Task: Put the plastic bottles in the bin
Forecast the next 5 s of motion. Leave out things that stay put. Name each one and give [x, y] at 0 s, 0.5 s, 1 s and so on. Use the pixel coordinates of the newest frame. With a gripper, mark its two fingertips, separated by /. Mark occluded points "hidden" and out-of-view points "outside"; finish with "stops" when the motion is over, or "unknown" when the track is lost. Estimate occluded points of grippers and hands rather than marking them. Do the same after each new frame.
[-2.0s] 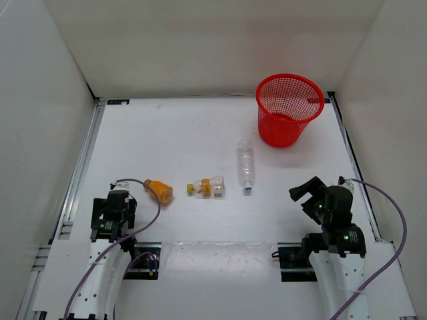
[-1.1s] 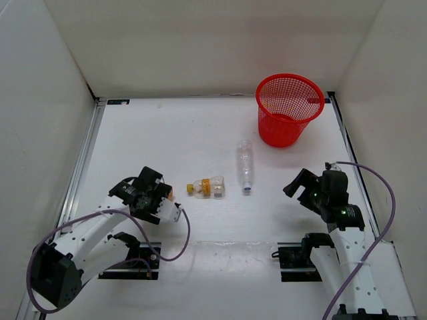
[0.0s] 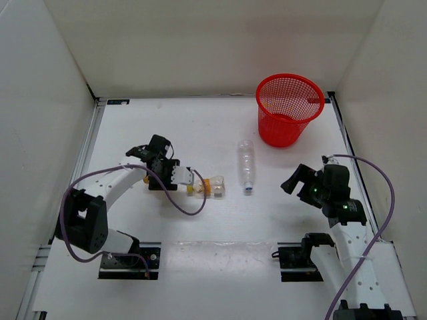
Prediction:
orange plastic bottle: [159, 182] [210, 99] [229, 92] [236, 113] [235, 117] [233, 117] [230, 115] [228, 117] [226, 120] [229, 122] [278, 84]
robot's left gripper: [163, 172]/[161, 188] [206, 59]/[216, 74] [225, 86]/[232, 97] [240, 111]/[240, 117] [240, 118]/[239, 122] [237, 117]/[238, 123] [235, 115]/[238, 125] [233, 109]/[237, 120] [230, 97]/[237, 110] [218, 64]/[232, 80] [145, 87]/[169, 102]
robot's right gripper: [282, 185]/[302, 194] [280, 186]/[299, 197] [245, 150]/[264, 144] [220, 143]/[238, 130] [226, 133]/[237, 127] [224, 133]/[235, 128] [225, 129]/[233, 125] [224, 130]/[232, 126] [223, 135]/[231, 132] [227, 136]/[236, 134] [282, 81]/[292, 85]

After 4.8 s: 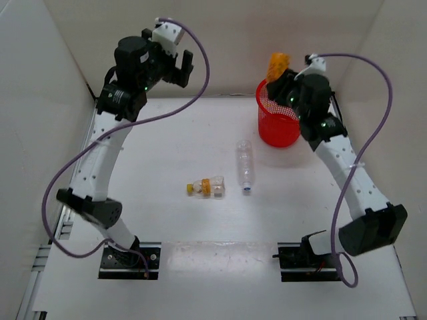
orange plastic bottle: [277, 70] [280, 105] [284, 125] [286, 131] stops
tall clear bottle with white cap: [246, 166] [246, 166] [246, 166] [246, 165] [275, 92] [285, 95] [283, 113] stops
clear bottle with yellow cap: [206, 187] [206, 187] [206, 187] [206, 187] [206, 187] [206, 187] [206, 187] [206, 189] [210, 183] [258, 89] [282, 117]
robot's left gripper: [168, 51]/[193, 65] [134, 126]/[154, 140] [121, 136]/[144, 149] [112, 154]/[136, 162] [109, 153]/[134, 159] [100, 167]/[125, 171] [105, 163]/[129, 171] [102, 172]/[127, 173] [101, 175]/[126, 176] [102, 176]/[127, 176] [105, 174]/[129, 174]
robot's right gripper: [268, 85]/[278, 88] [276, 104]/[295, 110] [232, 127]/[255, 122] [236, 170]/[255, 168] [230, 123]/[244, 121] [283, 85]/[298, 88] [261, 91]/[286, 88] [201, 188]/[208, 170] [205, 191]/[211, 181] [255, 74]/[271, 76] [283, 84]/[302, 91]

